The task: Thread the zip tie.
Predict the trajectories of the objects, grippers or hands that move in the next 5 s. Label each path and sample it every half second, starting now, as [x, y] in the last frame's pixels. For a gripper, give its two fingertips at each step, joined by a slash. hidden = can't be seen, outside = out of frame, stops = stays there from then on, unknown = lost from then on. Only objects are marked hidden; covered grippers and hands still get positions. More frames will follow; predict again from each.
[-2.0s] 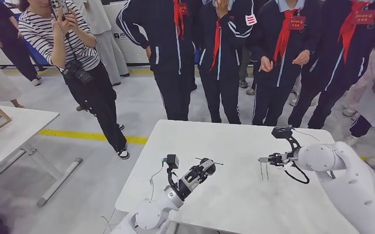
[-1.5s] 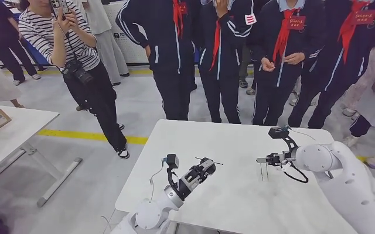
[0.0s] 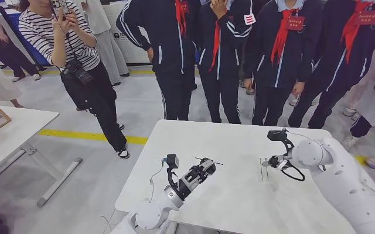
black zip tie: [267, 170] [267, 170] [267, 170] [268, 169] [269, 167] [269, 166] [270, 163] [270, 159] [271, 155] [272, 152] [272, 148]
robot's right gripper: [261, 165]/[281, 164] [263, 165]/[275, 166] [263, 166]/[273, 166] [262, 167]/[271, 167] [266, 167]/[266, 167] [266, 164]/[266, 164] [267, 164]/[267, 164] [268, 156]/[269, 156] [269, 155]/[269, 155] [271, 147]/[271, 147] [271, 147]/[271, 147]

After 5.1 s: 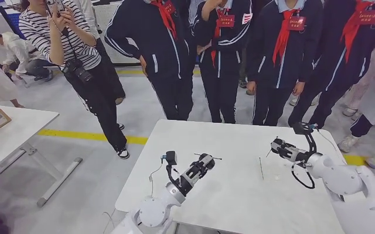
black zip tie: [208, 156] [209, 153] [213, 159] [216, 163] stops
black zip tie: [272, 147] [265, 149] [264, 149] [260, 153] [256, 155] [251, 155] [245, 155] [241, 157] [241, 159] stops
robot's left gripper: [211, 155]/[211, 154] [212, 152]/[213, 152] [216, 157]/[217, 157] [220, 162]/[220, 161] stops
robot's right gripper: [271, 144]/[271, 144] [265, 145]/[265, 146] [264, 145]/[264, 145] [259, 149]/[259, 149] [256, 151]/[257, 151] [255, 152]/[255, 152] [242, 151]/[242, 151] [242, 154]/[243, 154] [241, 155]/[242, 155] stops

